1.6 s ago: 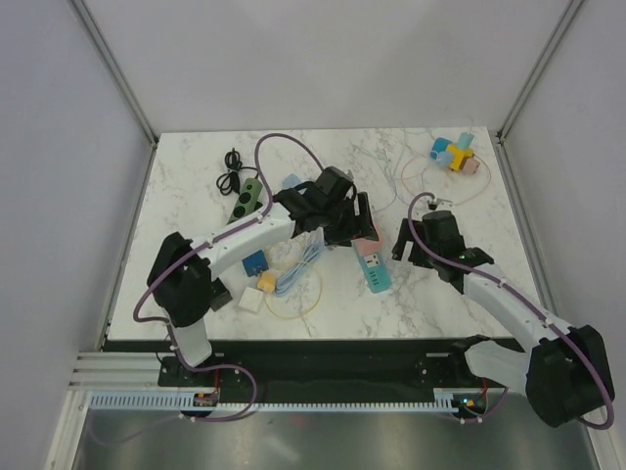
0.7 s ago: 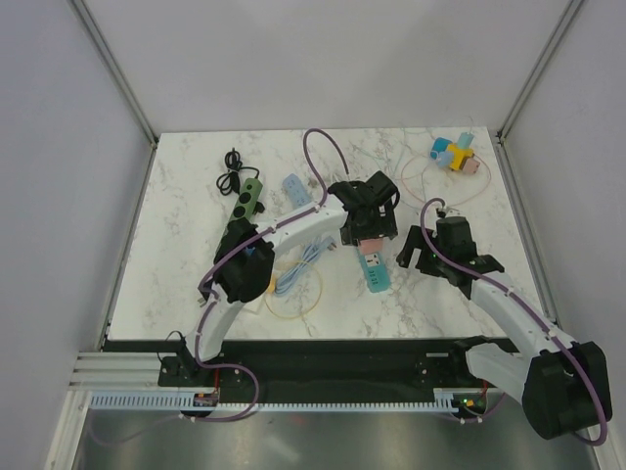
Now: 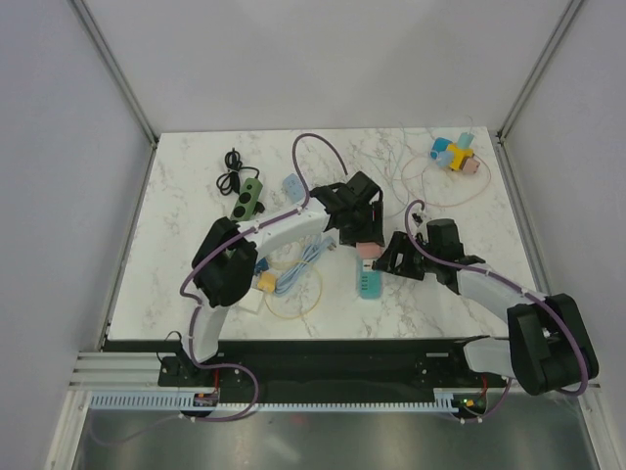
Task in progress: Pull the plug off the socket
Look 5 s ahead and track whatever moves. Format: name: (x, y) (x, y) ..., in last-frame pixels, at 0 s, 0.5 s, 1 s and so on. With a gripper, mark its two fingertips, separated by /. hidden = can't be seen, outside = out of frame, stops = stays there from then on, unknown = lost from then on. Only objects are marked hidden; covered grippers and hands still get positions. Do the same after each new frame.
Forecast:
pink cube adapter: (368, 249) (365, 245) (361, 242) (362, 238) (330, 270) (307, 287) (295, 290) stops
teal power strip: (369, 271) (367, 270) (365, 267) (375, 265) (378, 258) (360, 234) (343, 206) stops
robot's left gripper: (361, 246)/(383, 244) (359, 243)/(379, 240) (351, 241)/(371, 239) (359, 248)/(377, 245) (316, 274)/(335, 272) (294, 293)/(315, 290) (282, 288)/(308, 284) (275, 269)/(303, 265) (274, 269)/(302, 268) (277, 276)/(304, 276) (295, 278)/(318, 279)
robot's right gripper: (374, 266)/(393, 270) (371, 262)/(377, 264) (368, 259)/(373, 261) (377, 260)/(384, 264) (379, 254)/(386, 257) (361, 235)/(369, 237) (343, 201)/(350, 203) (338, 189)/(356, 193) (388, 149)/(418, 157) (475, 160)/(496, 174) (467, 171)/(486, 184)

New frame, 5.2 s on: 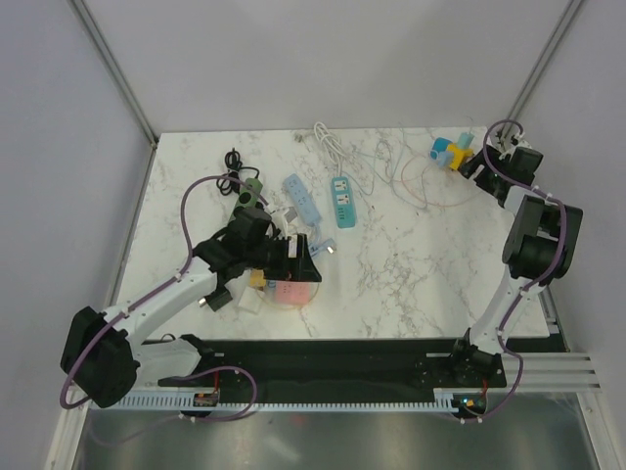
yellow cube socket: (459, 156) (458, 156) (459, 152) (438, 172) (421, 209) (413, 234) stops
bright blue square adapter: (441, 147) (441, 147) (446, 142) (429, 162) (413, 197) (406, 220) stops
pale blue charger plug: (444, 160) (444, 159) (444, 151) (423, 170) (406, 208) (397, 233) stops
mint green charger plug: (466, 140) (466, 140) (468, 138) (448, 160) (433, 197) (426, 223) (426, 225) stops
robot's left gripper: (296, 277)/(320, 278) (300, 274)/(323, 275) (302, 273)/(325, 274) (304, 273)/(326, 274) (315, 264)/(334, 266) (356, 255)/(374, 257) (377, 246)/(397, 245) (380, 237)/(399, 229) (383, 239)/(403, 230) (386, 240)/(405, 231) (379, 243)/(398, 236)
robot's right gripper: (462, 169)/(480, 181) (461, 163)/(481, 171) (460, 164)/(468, 167) (448, 181)/(455, 184) (420, 231)/(428, 234) (413, 254)/(421, 257) (410, 258)/(418, 260) stops

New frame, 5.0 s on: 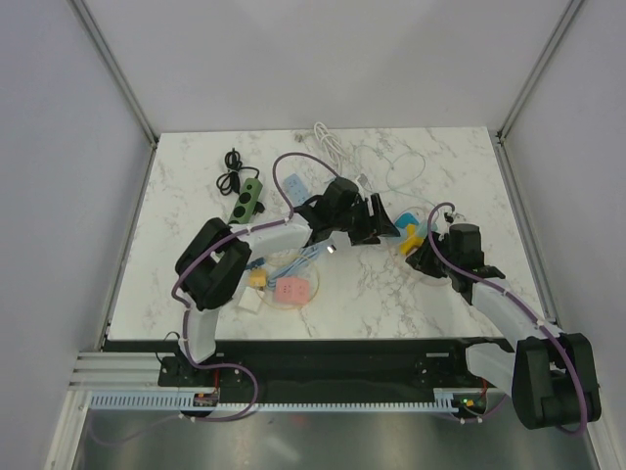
robot's left gripper: (380, 241)/(399, 234) (391, 228)/(411, 220) (385, 244)/(407, 235) (384, 246)/(404, 237) (388, 239)/(403, 230) (391, 238)/(403, 232) (392, 241)/(403, 235) stops
robot's right gripper: (408, 260)/(416, 262) (408, 261)/(417, 264) (408, 261)/(417, 264) (408, 261)/(417, 264) (408, 261)/(416, 264) (405, 251)/(428, 260) (421, 245)/(437, 251) (413, 242)/(432, 248) stops

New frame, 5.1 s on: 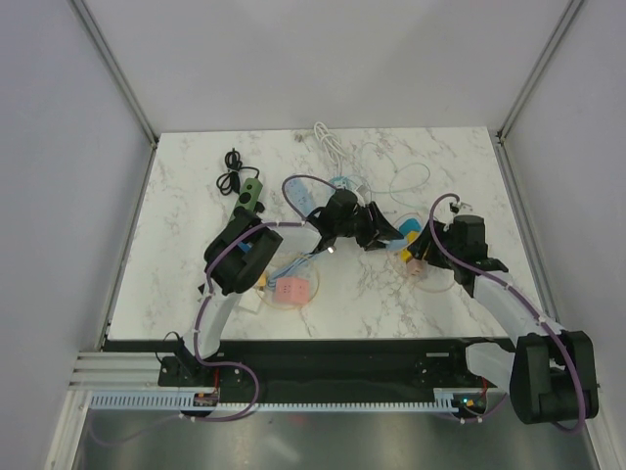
yellow cube socket: (411, 247) (422, 245) (423, 247) (419, 249) (417, 249) (416, 248) (419, 247) (419, 247) (421, 246) (429, 240) (414, 245)
bright blue square adapter: (410, 228) (423, 227) (424, 230) (420, 232) (417, 233) (417, 232) (418, 230) (420, 230) (425, 229) (437, 222) (416, 226)
pale blue charger plug: (396, 244) (397, 232) (364, 213) (339, 227) (338, 233) hidden hidden hidden hidden (339, 231) (339, 231)
small dusty pink charger plug: (415, 266) (424, 264) (425, 268) (422, 270) (420, 270) (417, 268) (414, 268) (411, 268) (408, 273) (403, 289) (365, 283)
robot's left gripper: (393, 245)/(402, 237) (393, 232)/(400, 224) (359, 201)/(371, 194) (323, 208)/(344, 200) (368, 245)/(388, 244) (391, 275)/(411, 272) (400, 271)/(420, 267) (408, 271)/(418, 269) (406, 273)/(415, 271) (400, 296)/(409, 294) (363, 284)/(373, 284)
robot's right gripper: (412, 247)/(431, 253) (423, 245)/(442, 252) (424, 248)/(444, 256) (419, 250)/(438, 257) (416, 250)/(434, 258) (415, 249)/(431, 259) (414, 247)/(430, 257) (416, 248)/(431, 260) (417, 249)/(431, 261) (431, 239)/(446, 252) (415, 243)/(432, 251)

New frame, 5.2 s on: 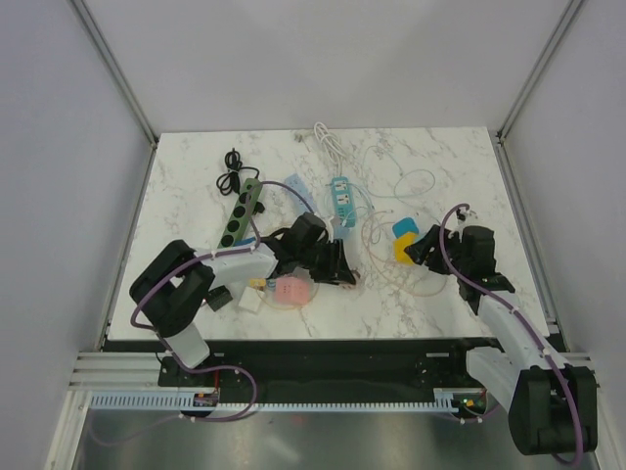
pink cube adapter: (291, 290) (280, 297) stops
yellow cube socket: (406, 249) (389, 259) (374, 261) (364, 259) (361, 259) (360, 258) (361, 257) (340, 230) (338, 227) (352, 240) (360, 243)
bright blue square adapter: (405, 229) (383, 241) (364, 242) (354, 240) (351, 240) (348, 240) (350, 238) (326, 213) (326, 210) (344, 221) (353, 223)
mint green charger plug: hidden (406, 249) (393, 250) (385, 247) (383, 246) (381, 245) (381, 243) (356, 215) (352, 211) (368, 225) (377, 227)
robot's left gripper: (344, 283)/(354, 282) (330, 272)/(351, 271) (330, 253)/(346, 255) (333, 248)/(347, 250) (351, 244)/(353, 244) (349, 244)/(349, 242) (349, 236)/(349, 234) (333, 213)/(334, 212) (325, 214)/(326, 212) (347, 227)/(349, 225) (353, 225)/(354, 223)
robot's right gripper: (407, 249)/(424, 255) (389, 266)/(404, 267) (381, 264)/(393, 265) (373, 261)/(381, 261) (371, 261)/(377, 261) (369, 259)/(376, 262) (370, 257)/(377, 258) (371, 263)/(377, 263) (375, 264)/(379, 265) (365, 239)/(375, 248) (364, 242)/(375, 253)

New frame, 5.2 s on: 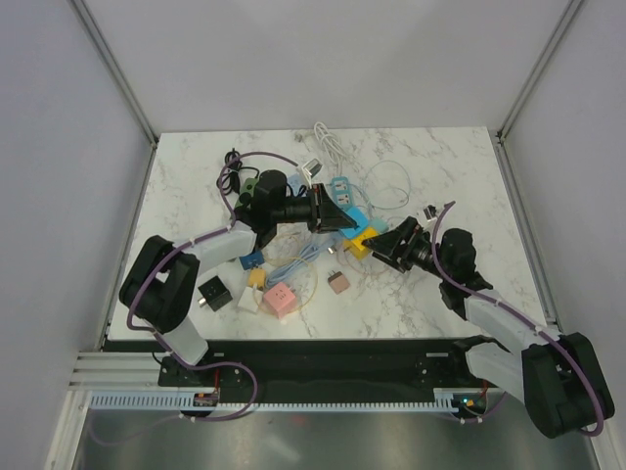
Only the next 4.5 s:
yellow cube socket: (362, 242) (366, 248) (376, 262) (369, 261) (363, 257) (360, 249) (362, 248) (363, 250) (365, 253) (365, 267)
bright blue square adapter: (354, 222) (358, 226) (348, 226) (325, 241) (322, 271) (328, 294) stops
mint green charger plug: (379, 226) (383, 232) (393, 246) (387, 244) (382, 238) (378, 230) (379, 230) (381, 232) (384, 235) (382, 251)
small grey plug: hidden hidden (367, 253) (354, 249) (346, 244) (343, 236) (344, 235) (346, 236) (347, 237) (327, 208)
robot's left gripper: (354, 226)/(356, 224) (359, 228)/(360, 227) (352, 226)/(354, 225) (320, 243)/(326, 240) (313, 242)/(328, 236) (325, 242)/(333, 238) (343, 239)/(346, 237) (351, 238)/(353, 234) (350, 235)/(351, 233) (329, 201)/(332, 197)
robot's right gripper: (364, 242)/(373, 252) (364, 242)/(369, 249) (377, 263)/(390, 274) (369, 259)/(381, 259) (365, 258)/(375, 255) (362, 250)/(367, 249) (364, 250)/(367, 249) (364, 252)/(367, 251) (368, 254)/(371, 252) (366, 268)/(374, 268)

